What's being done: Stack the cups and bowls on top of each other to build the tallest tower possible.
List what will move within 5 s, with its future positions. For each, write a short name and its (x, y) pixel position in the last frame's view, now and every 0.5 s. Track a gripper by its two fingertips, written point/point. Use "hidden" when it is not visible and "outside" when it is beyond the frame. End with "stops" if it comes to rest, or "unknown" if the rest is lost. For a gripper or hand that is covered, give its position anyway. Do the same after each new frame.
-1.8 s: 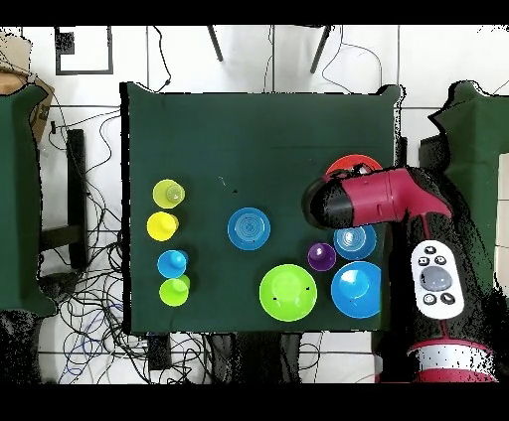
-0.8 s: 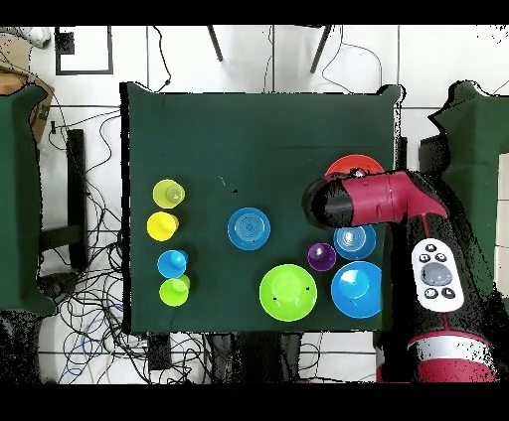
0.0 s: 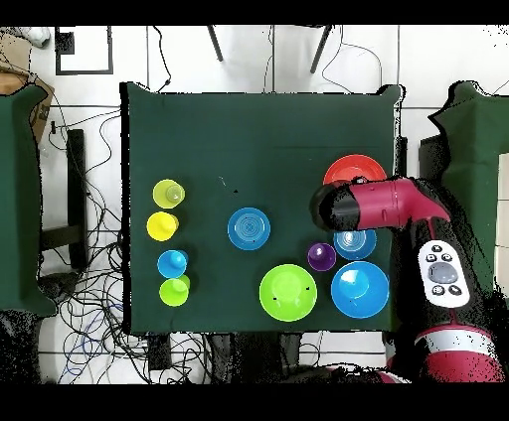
robot gripper: (360, 187)/(356, 192) (357, 190)/(353, 196) (354, 193)/(351, 198) (352, 194)/(349, 200) (350, 195)/(346, 200) (346, 196)/(343, 201) (341, 197)/(338, 203) (337, 198)/(334, 204) (336, 197)/(333, 203) (335, 194)/(332, 200) (335, 193)/(332, 199)

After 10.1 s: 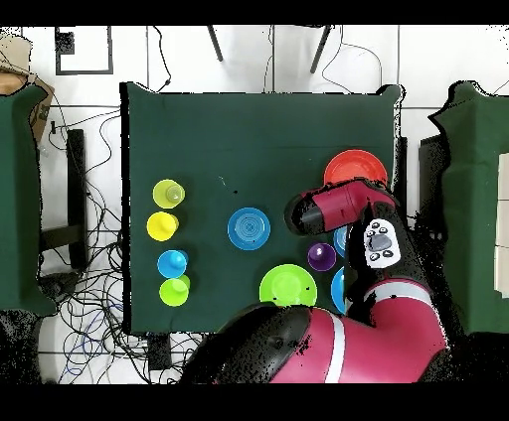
red bowl: (355, 180) (355, 179) (344, 174) (335, 175) (331, 179) (327, 187) (312, 192) (292, 200) (300, 209) (312, 213) (319, 214)
robot gripper: (339, 195)/(336, 198) (339, 194)/(336, 197) (326, 190)/(323, 194) (317, 192)/(314, 195) (312, 198)/(308, 201) (308, 205)/(305, 208) (294, 210)/(291, 214) (275, 217)/(271, 220) (282, 224)/(279, 227) (293, 226)/(289, 229) (299, 227)/(296, 230)

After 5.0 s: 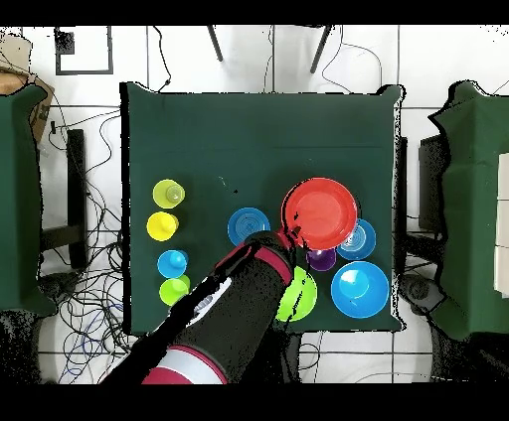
red bowl: (320, 214) (321, 213) (322, 212) (319, 207) (311, 200) (302, 195) (296, 196) (294, 203) (292, 208) (289, 210) (281, 212)
robot gripper: (300, 227)/(297, 230) (301, 226)/(298, 229) (301, 225)/(298, 228) (297, 221)/(294, 224) (287, 211)/(285, 215) (278, 205)/(276, 209) (272, 206)/(270, 210) (271, 211)/(268, 215) (269, 216)/(266, 220) (265, 218)/(262, 222) (257, 220)/(255, 224)

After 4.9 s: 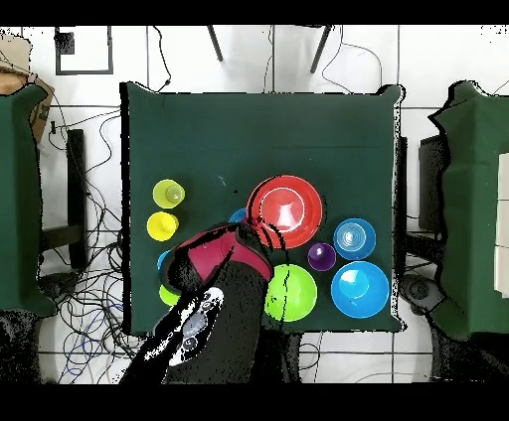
red bowl: (284, 212) (274, 213) (263, 215) (253, 216) (250, 218) (255, 221) (260, 221) (257, 219) stops
robot gripper: (260, 220)/(258, 224) (250, 220)/(248, 224) (239, 222)/(237, 226) (229, 224)/(227, 227) (228, 227)/(225, 230) (233, 229)/(230, 233) (239, 229)/(235, 232) (235, 227)/(232, 230) stops

